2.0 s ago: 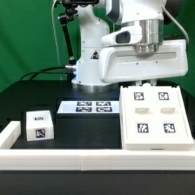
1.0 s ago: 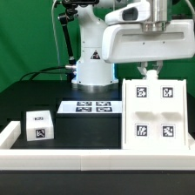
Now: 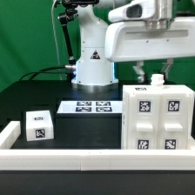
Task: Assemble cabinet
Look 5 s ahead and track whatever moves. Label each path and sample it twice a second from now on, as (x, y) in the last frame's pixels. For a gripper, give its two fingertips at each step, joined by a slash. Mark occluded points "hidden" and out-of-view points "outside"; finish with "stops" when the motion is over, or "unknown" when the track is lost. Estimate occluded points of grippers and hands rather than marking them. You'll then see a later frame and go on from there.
white cabinet top block: (40, 126) (40, 126) (40, 126) (40, 126) (40, 126) (40, 126) (40, 126) (40, 126) (40, 126) (43, 124) (58, 107)
gripper: (149, 81)/(158, 80) (92, 90)/(123, 87) (64, 91)/(98, 88) (62, 94)/(96, 92) (31, 103)/(65, 100) (24, 105)/(58, 102) (15, 113)/(48, 108) (24, 118)/(56, 112) (23, 123)/(55, 117) (27, 124)/(49, 121) (35, 117)/(56, 114)

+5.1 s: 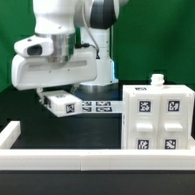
white cabinet top block: (61, 103) (89, 70) (113, 59) (127, 59) (143, 61) (155, 66) (159, 70) (160, 75) (160, 76) stops
gripper: (40, 111)/(62, 108) (68, 74)/(91, 72) (95, 59)/(122, 58) (97, 61)/(123, 60) (120, 62)/(146, 60) (132, 66)/(158, 64) (137, 70)/(162, 68) (137, 77)/(162, 74) (138, 79)/(163, 76) (138, 79)/(163, 76) (137, 78)/(165, 76)

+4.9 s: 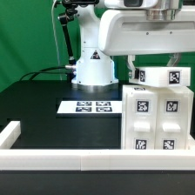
white cabinet body with doors: (157, 121) (155, 121) (153, 121) (154, 120) (153, 120) stops
white cabinet top block: (160, 77) (156, 77) (152, 76) (154, 75) stops
gripper: (137, 78)/(164, 76) (139, 77)/(169, 77) (142, 76)/(172, 78) (147, 75)/(174, 79) (153, 74)/(176, 79) (147, 62)/(178, 68) (146, 56)/(180, 60) (141, 60)/(185, 59) (142, 61)/(182, 59) (149, 62)/(169, 59) (155, 63)/(158, 59)

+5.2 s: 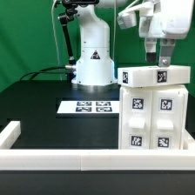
white cabinet body with doors: (153, 120) (153, 120) (152, 120) (151, 120) (149, 120) (147, 120) (145, 120) (146, 120) (147, 119) (151, 119) (151, 119)
white cabinet top block: (154, 76) (154, 76) (154, 76) (152, 77) (151, 77) (150, 77) (150, 78) (149, 78) (147, 78) (152, 78) (154, 78)
gripper: (160, 65)/(152, 61) (166, 71)/(142, 66) (162, 77)/(143, 71) (152, 76)/(144, 72) (144, 75)/(152, 73) (135, 75)/(156, 73) (134, 74)/(160, 74) (133, 74)/(163, 75) (136, 74)/(165, 75) (144, 74)/(168, 76) (148, 74)/(165, 77)

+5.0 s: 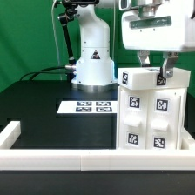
gripper: (148, 74)/(165, 77) (153, 74)/(160, 77) (157, 74)/(159, 78) (161, 64)/(166, 67) (155, 66)/(175, 70) (149, 64)/(188, 65) (146, 65)/(191, 64) (148, 67)/(188, 63) (151, 68)/(178, 63) (155, 71)/(163, 65) (155, 80)/(156, 73)

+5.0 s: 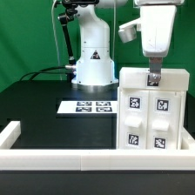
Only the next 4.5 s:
gripper: (155, 80)/(156, 73) (154, 79)/(156, 74) (146, 79)/(163, 75) (141, 78)/(167, 76) (137, 77)/(168, 77) (138, 77)/(167, 77) (140, 76)/(164, 77) (150, 76)/(160, 78) (154, 75)/(150, 79) (156, 74)/(146, 79)

